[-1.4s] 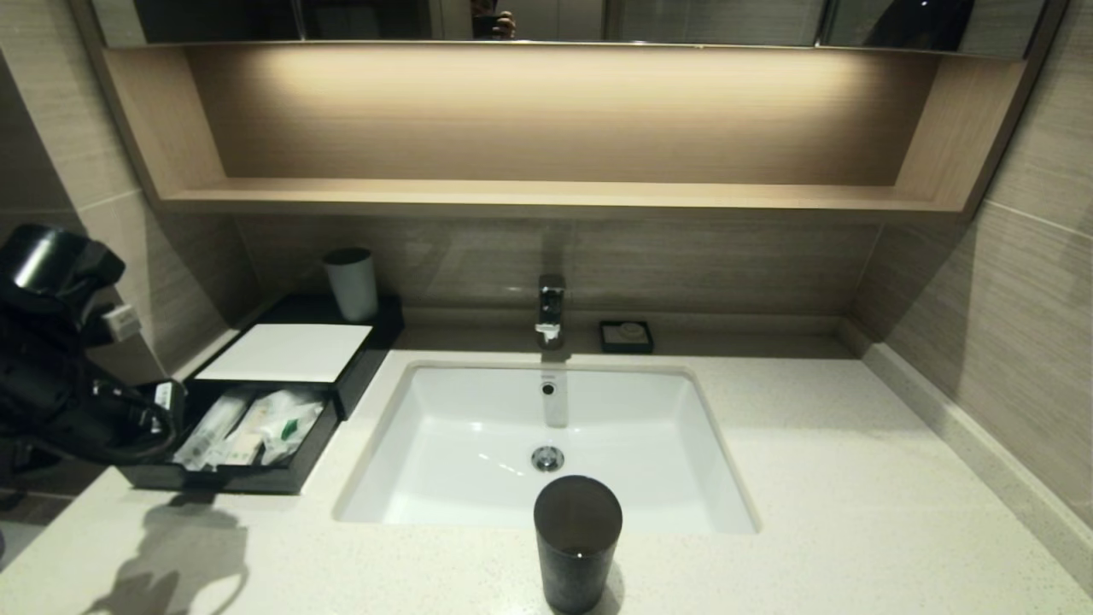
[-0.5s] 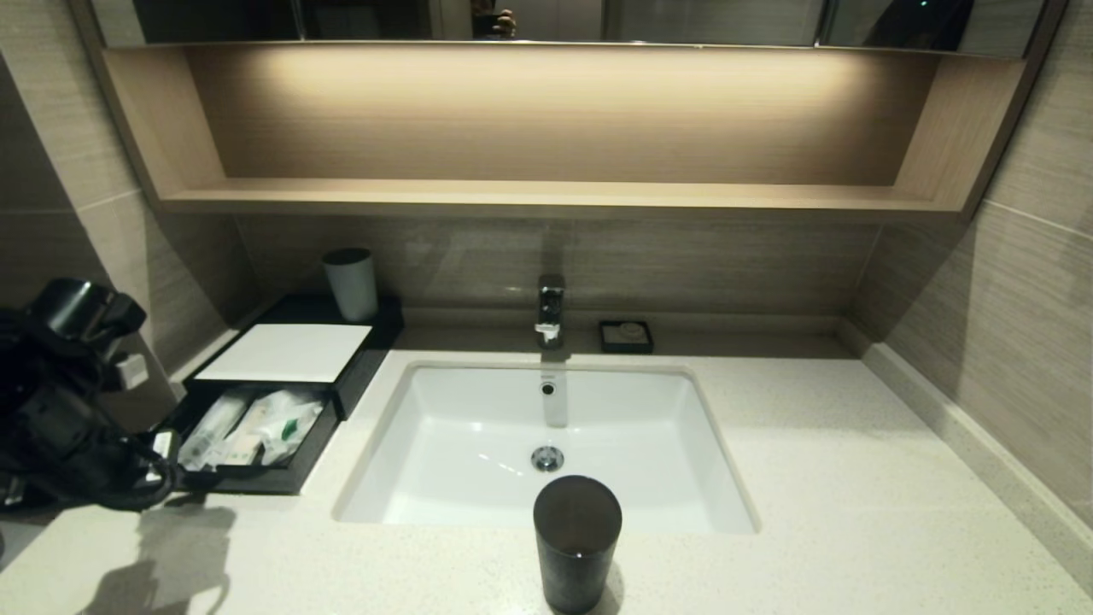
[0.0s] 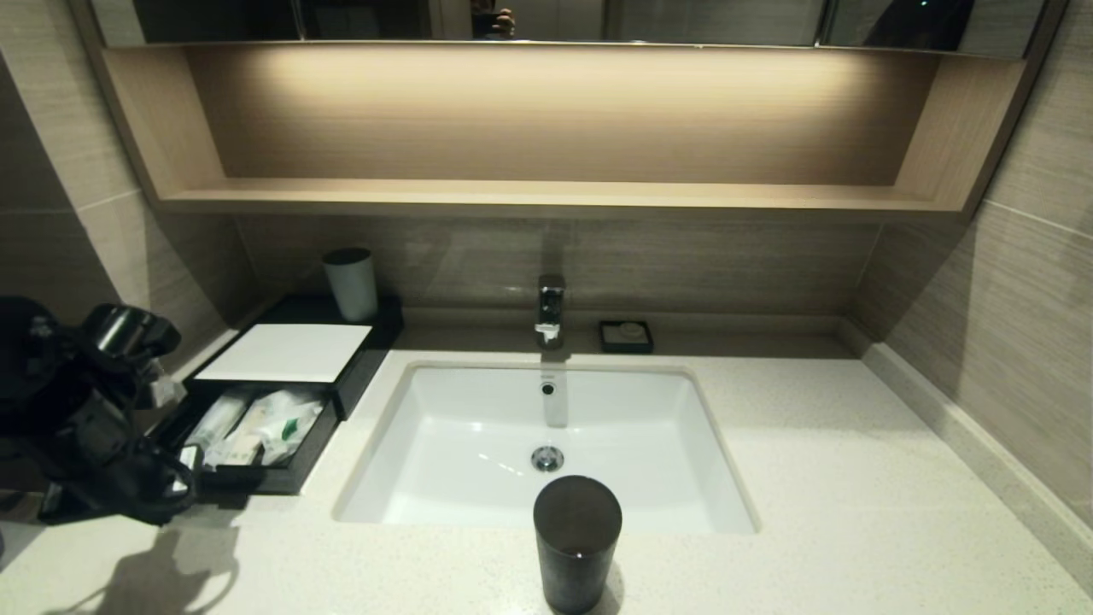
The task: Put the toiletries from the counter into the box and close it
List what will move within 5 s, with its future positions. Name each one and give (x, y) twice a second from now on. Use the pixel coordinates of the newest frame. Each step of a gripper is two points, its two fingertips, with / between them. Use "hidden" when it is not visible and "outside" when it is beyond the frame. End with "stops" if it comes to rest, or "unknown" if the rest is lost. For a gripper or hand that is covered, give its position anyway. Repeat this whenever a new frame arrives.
black box drawer with toiletries: (249, 436) (249, 436) (249, 436) (249, 435) (251, 432) (253, 430) (255, 426) (262, 416) (268, 407) (274, 397) (280, 389)
robot's left gripper: (159, 521)/(162, 520) (178, 517)/(181, 517) (187, 509)/(190, 508) (192, 510)/(195, 509) (202, 500)/(205, 499) (209, 482)/(212, 481) (217, 475)/(219, 475) (232, 460)/(235, 459) (242, 448)/(245, 447) (251, 435)/(253, 434) (262, 424)/(265, 423)

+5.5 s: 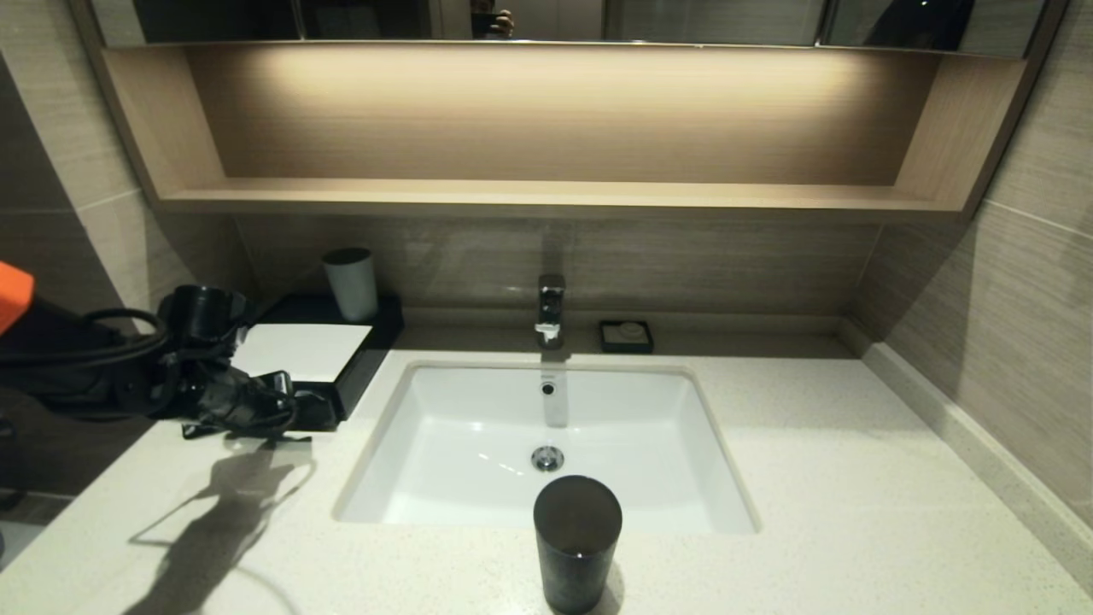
robot's left gripper: (266, 413)/(268, 413) (268, 410)/(270, 409) (272, 404)/(274, 404) (276, 395)/(278, 394) (275, 399)/(277, 398) (261, 398)/(263, 397) (268, 373)/(271, 372) (310, 338)/(318, 338) (308, 316)/(366, 316) (330, 316)/(405, 322) (354, 340)/(417, 353)

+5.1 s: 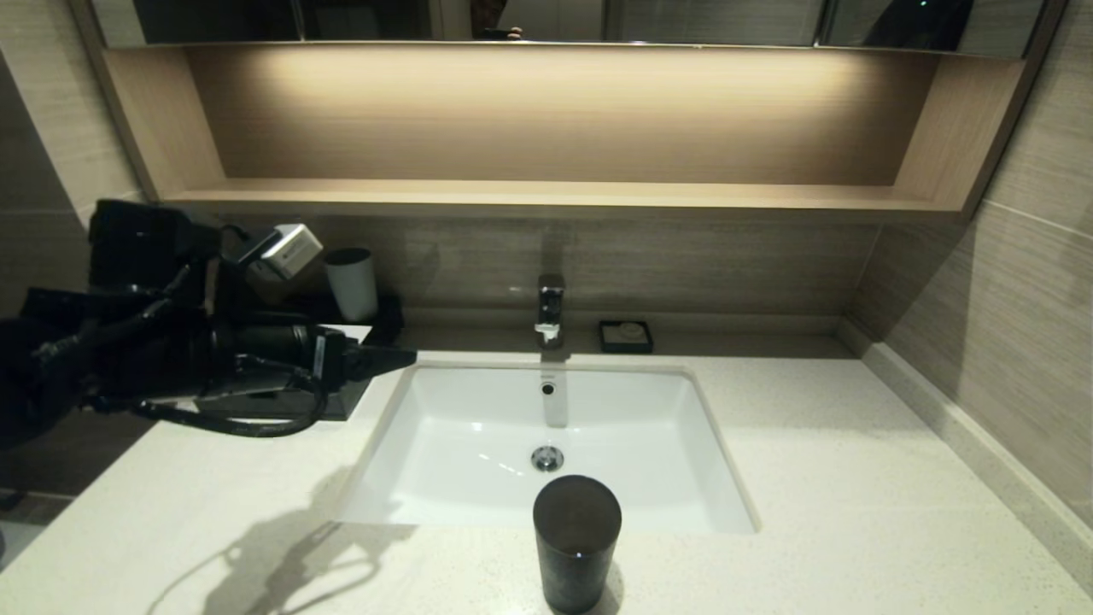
robot's left gripper: (351, 342)/(413, 358) (345, 377)/(391, 421) (359, 407)/(394, 466) (398, 439)/(426, 517) (439, 474)/(462, 571) (466, 500)/(486, 608) (496, 511)/outside (519, 520)/outside (520, 530)/outside stops

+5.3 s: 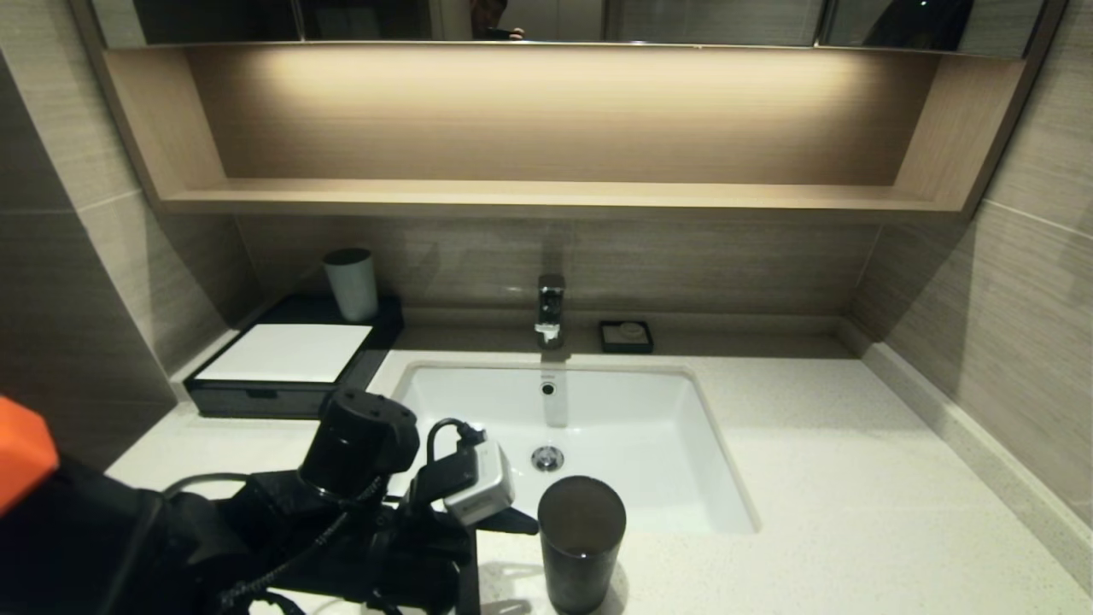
dark cup: (581, 543) (584, 543) (586, 543) (588, 545) (591, 547) (591, 547) (591, 547) (591, 542) (591, 537) (591, 526) (589, 489)
robot's left gripper: (536, 525)/outside (543, 519)/outside (547, 510)/outside (553, 508)/outside (556, 514)/outside (561, 502)/(597, 609) (564, 503)/(603, 607) (575, 503)/(606, 580) (580, 511)/(604, 566) (578, 493)/(604, 543) (575, 458)/(605, 501)

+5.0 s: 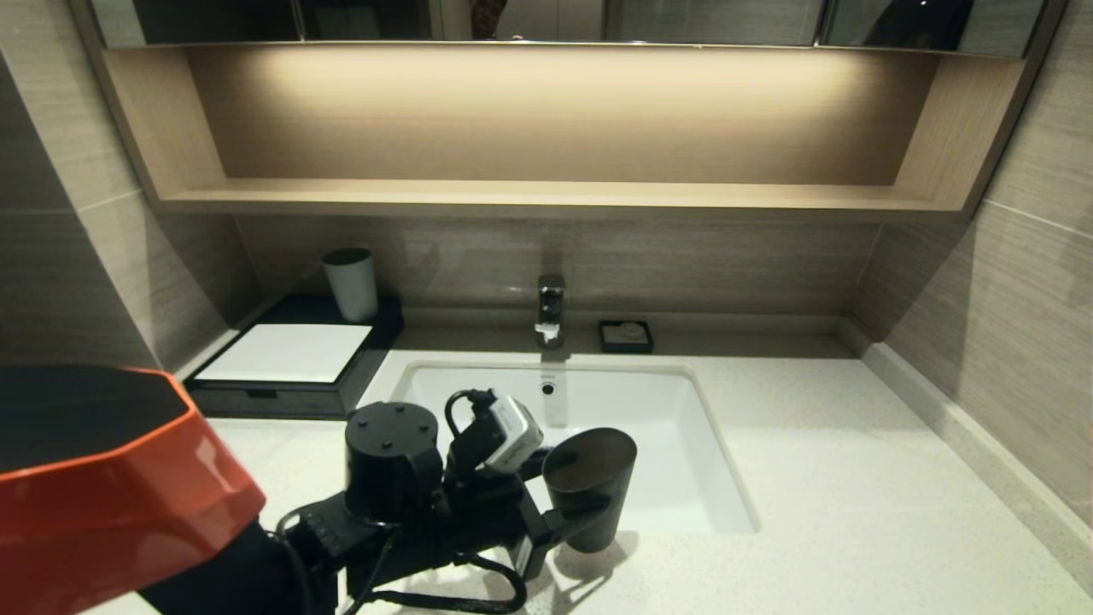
dark cup: (589, 489) (581, 433) (506, 362) (423, 324) (347, 309) (301, 290) (269, 286) (251, 290) stops
robot's left gripper: (575, 458)/(605, 501) (564, 415)/(598, 453) (493, 335)/(530, 357) (396, 306)/(434, 318) (323, 294)/(362, 300) (274, 279)/(314, 282) (246, 273)/(287, 274) (223, 285)/(265, 286) stops

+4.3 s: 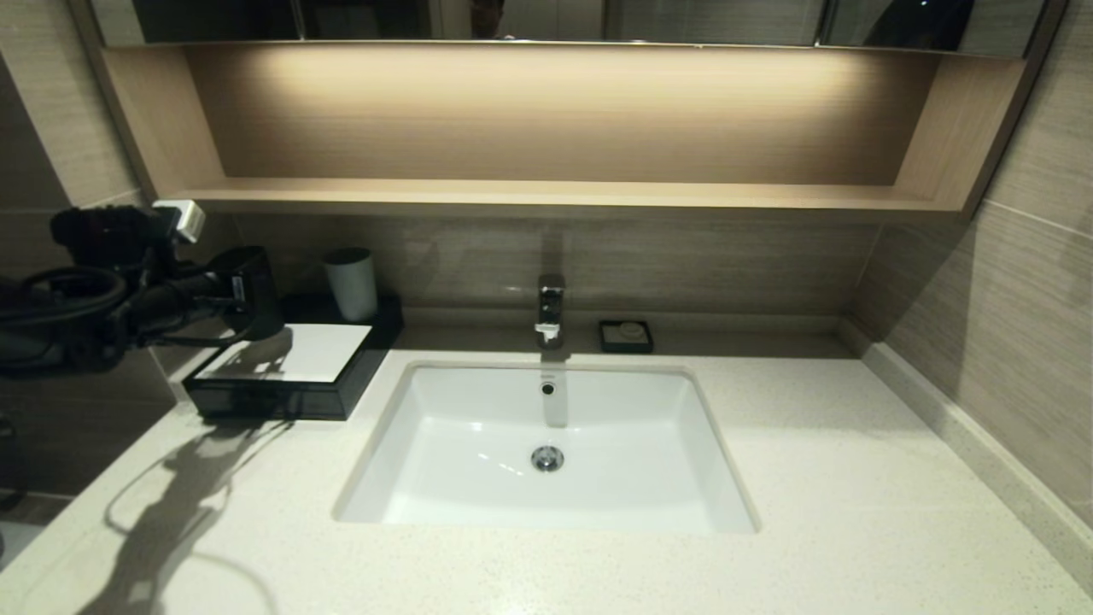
dark cup: (248, 292) (249, 295) (251, 297) (255, 291) (262, 292) (269, 292) stops
robot's left gripper: (223, 283)/(263, 283) (225, 285)/(264, 284) (229, 287)/(266, 286) (234, 282)/(271, 279) (242, 282)/(277, 279) (251, 281)/(286, 279) (255, 285)/(289, 283) (256, 285)/(290, 283) (256, 285)/(290, 283) (250, 284)/(296, 282) (242, 283)/(302, 280)

